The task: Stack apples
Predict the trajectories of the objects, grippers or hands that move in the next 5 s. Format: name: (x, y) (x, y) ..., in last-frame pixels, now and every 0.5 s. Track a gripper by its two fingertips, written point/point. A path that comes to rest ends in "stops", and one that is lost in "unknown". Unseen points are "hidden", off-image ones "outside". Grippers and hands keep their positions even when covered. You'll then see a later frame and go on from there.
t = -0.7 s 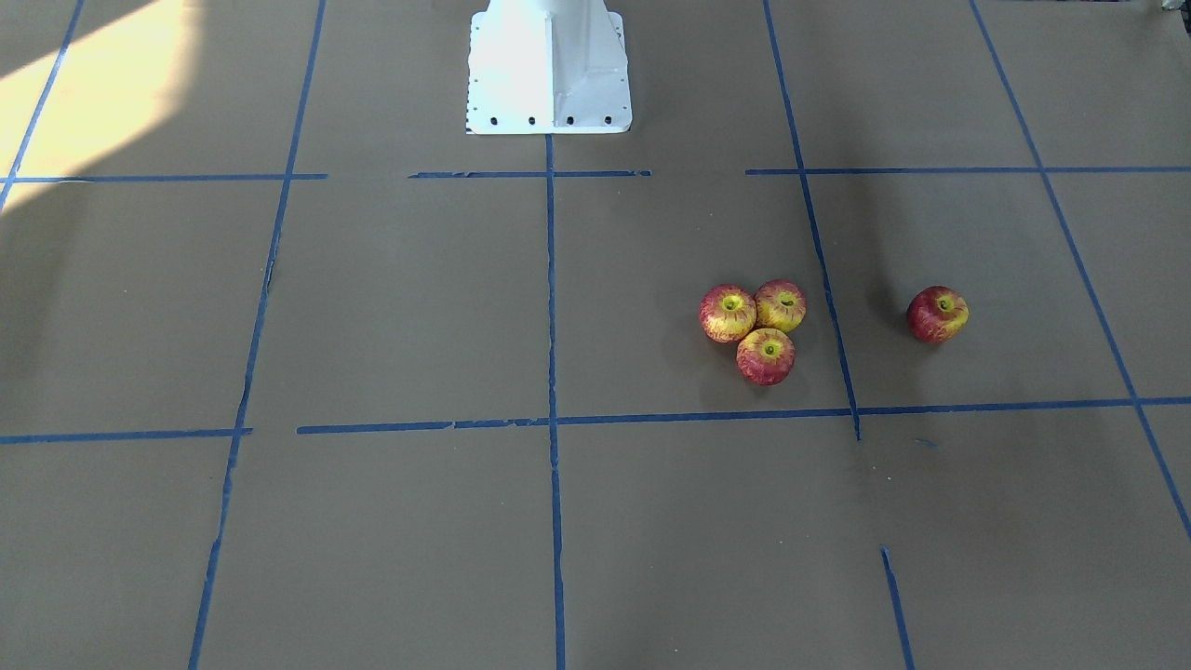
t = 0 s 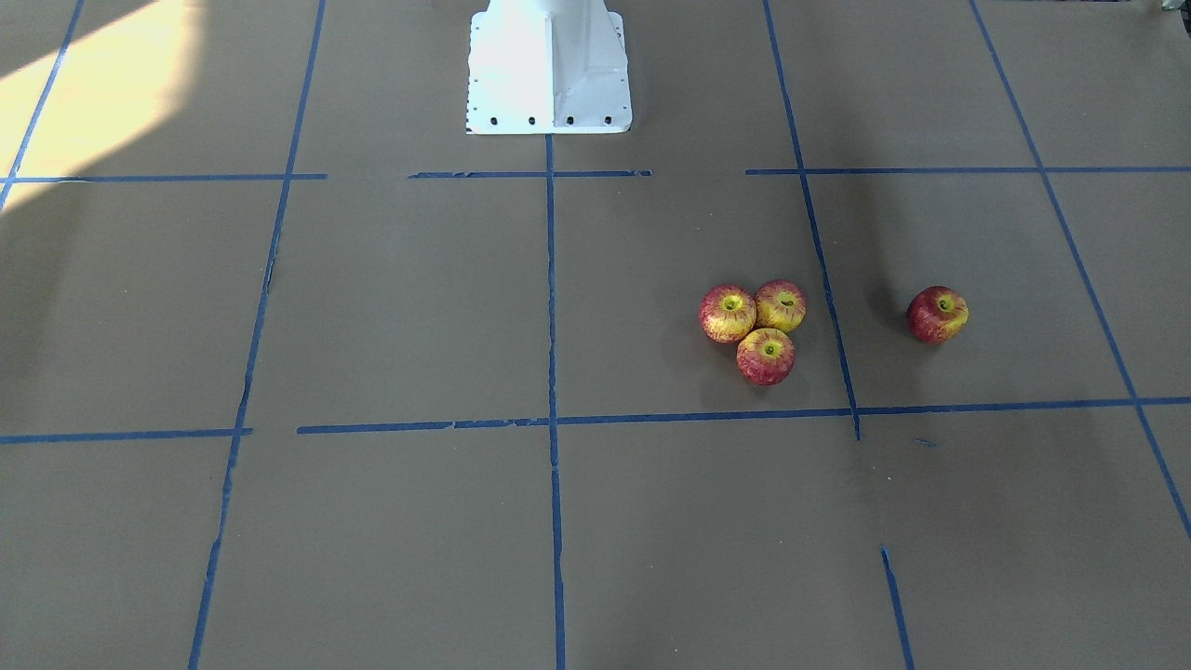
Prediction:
red-yellow apple: (938, 314) (938, 314) (938, 314) (938, 314) (938, 314) (939, 315) (941, 316) (935, 309) (918, 290) (902, 271) (813, 282)
robot's left gripper: outside outside/(1150, 246) (1118, 296)/(1048, 290) (1020, 311)/(955, 311) (975, 312)/(914, 312) (973, 315)/(912, 317) (969, 317)/(910, 319) (956, 316)/(907, 318) (940, 291)/(892, 289) (920, 273)/(867, 275) (833, 286)/(781, 291)

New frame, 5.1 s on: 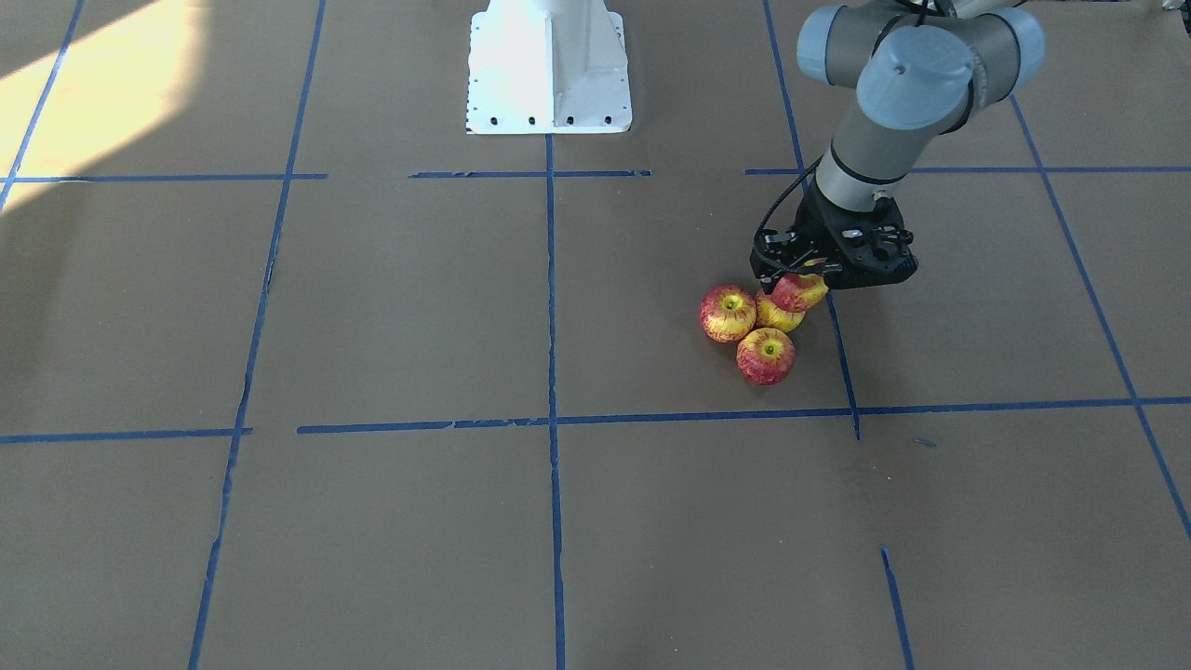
red-yellow apple: (796, 285) (779, 285) (771, 285) (772, 290) (775, 301) stops
robot's left gripper: (819, 286)/(767, 292) (792, 284)/(743, 291) (786, 285)/(737, 292) (791, 291)/(741, 298) (792, 303)/(743, 310) (794, 308)/(745, 315) (798, 306)/(741, 313) (805, 304)/(741, 312) (877, 314)/(807, 324) (1082, 305)/(998, 303) outside

